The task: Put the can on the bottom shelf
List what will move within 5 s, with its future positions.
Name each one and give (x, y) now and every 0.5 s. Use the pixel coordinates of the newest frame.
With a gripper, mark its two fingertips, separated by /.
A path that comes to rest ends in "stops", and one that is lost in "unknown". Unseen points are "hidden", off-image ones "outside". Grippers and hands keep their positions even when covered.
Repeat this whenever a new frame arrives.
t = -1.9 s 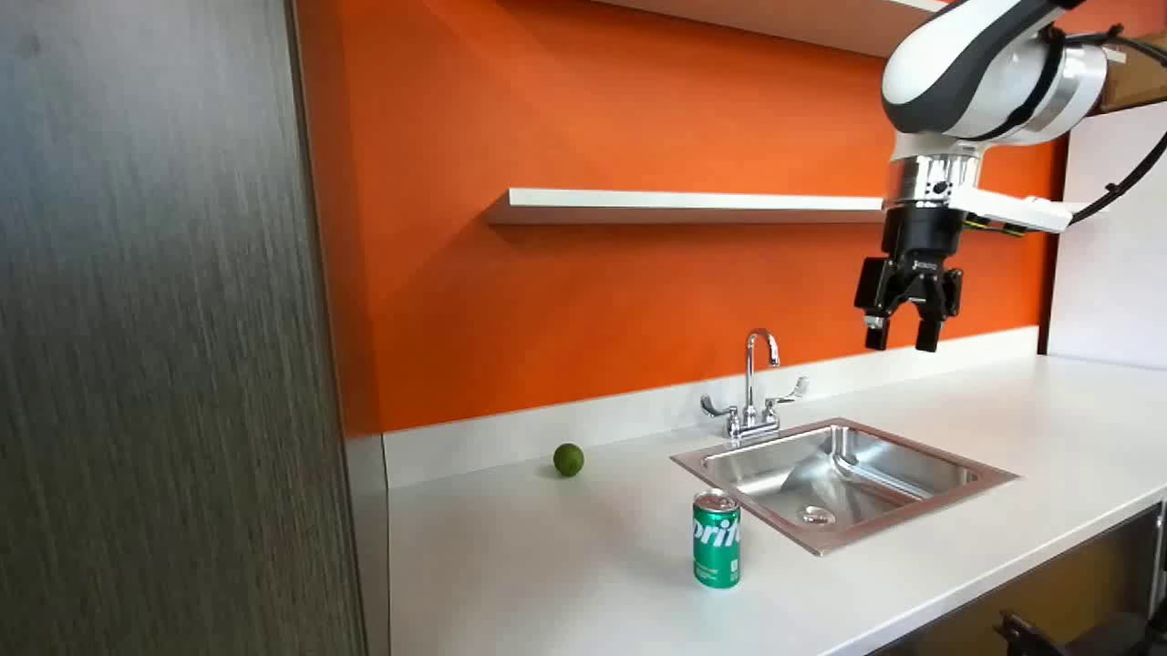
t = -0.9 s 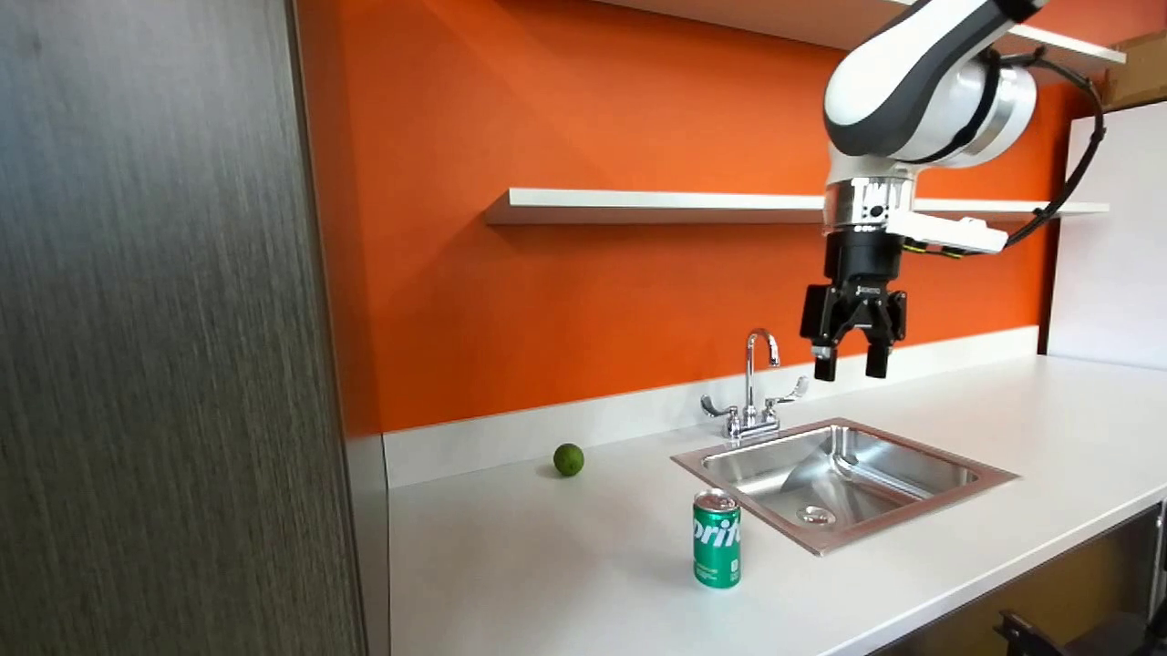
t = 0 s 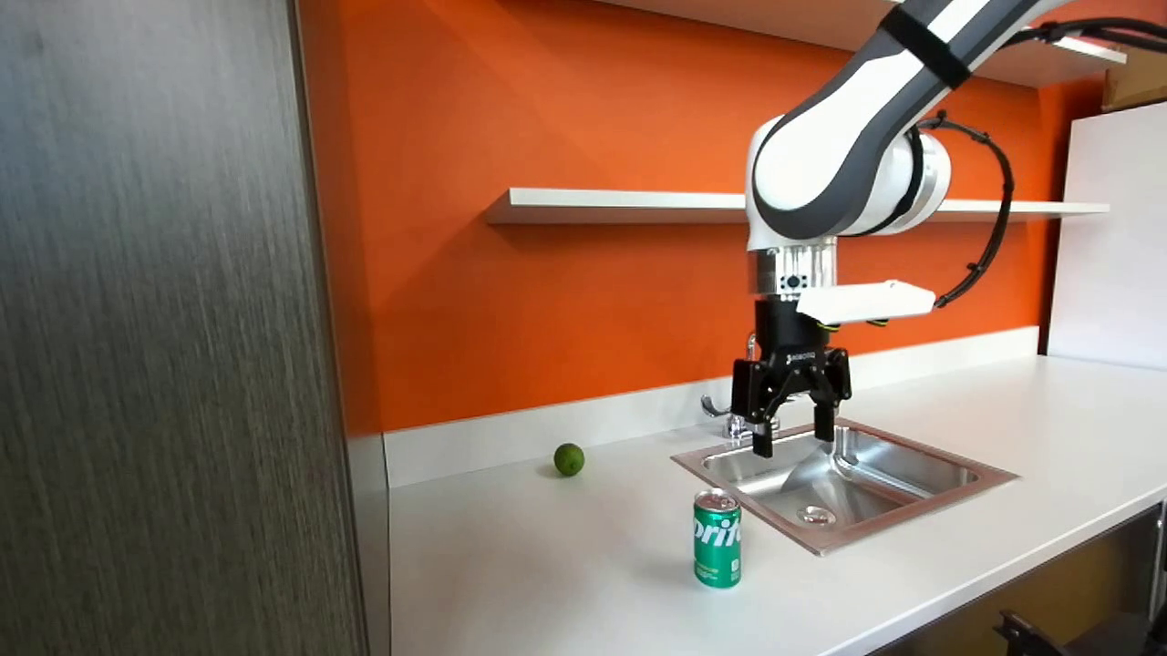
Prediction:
green Sprite can: (717, 539) (717, 539) (717, 539) (717, 539) (717, 539) (717, 539) (717, 539) (716, 539) (713, 541) (711, 493) (709, 445)
gripper: (820, 437)/(768, 453) (809, 476)/(756, 496) (815, 526)/(764, 553) (802, 557)/(750, 580) (780, 548)/(727, 567) (756, 531)/(702, 544) (744, 518)/(689, 526) (739, 520)/(687, 527) (730, 525)/(692, 530) (726, 517)/(689, 522) (715, 466)/(680, 470)

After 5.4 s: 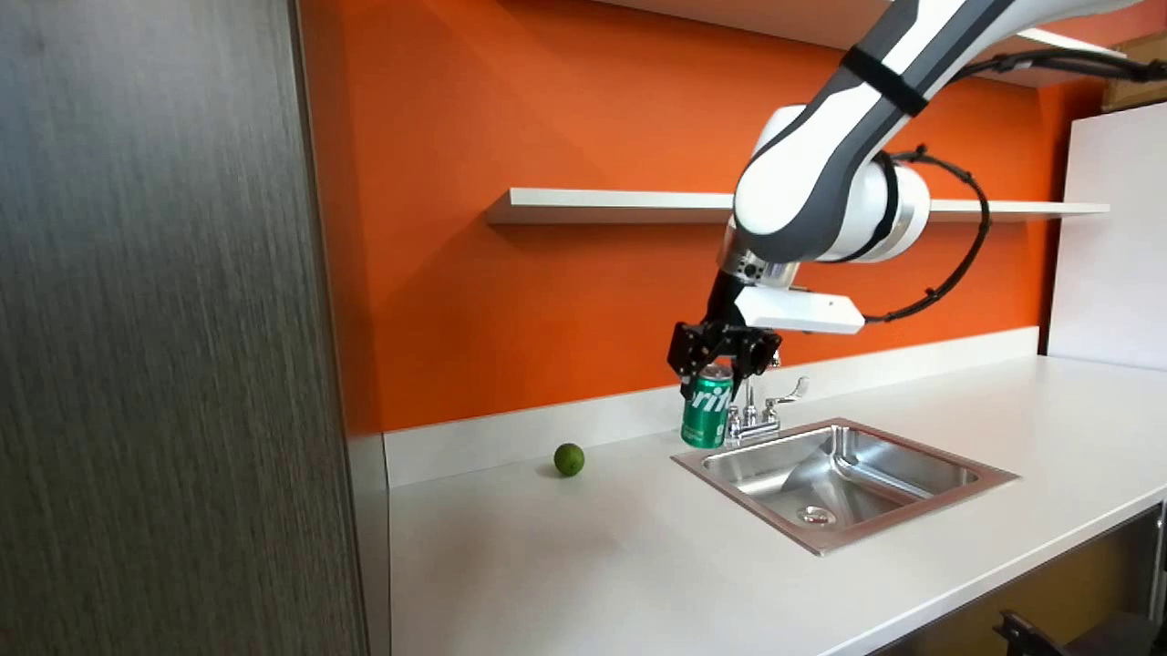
green Sprite can: (707, 406) (711, 304) (713, 208) (706, 133) (680, 103) (657, 108) (643, 126) (634, 138) (625, 147) (616, 157) (615, 161)
gripper: (723, 396)/(686, 397) (732, 299)/(694, 295) (733, 199)/(694, 189) (730, 125)/(691, 113) (703, 92)/(665, 83) (675, 101)/(638, 96) (663, 121)/(627, 118) (645, 137)/(611, 134) (630, 149)/(596, 146) stops

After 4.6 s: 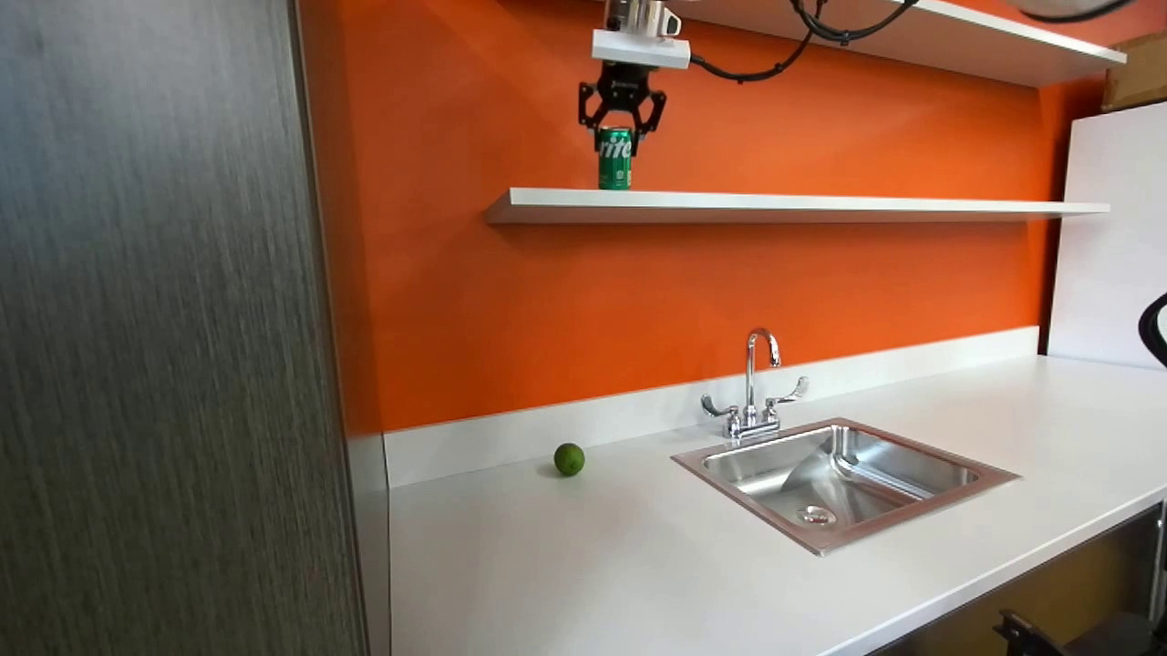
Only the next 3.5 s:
gripper: (631, 154)/(598, 152) (631, 157)/(598, 154) (639, 153)/(592, 150) (640, 151)/(592, 147) (645, 143)/(596, 139) (660, 119)/(608, 113) (711, 143)/(659, 139) (782, 229)/(730, 231)

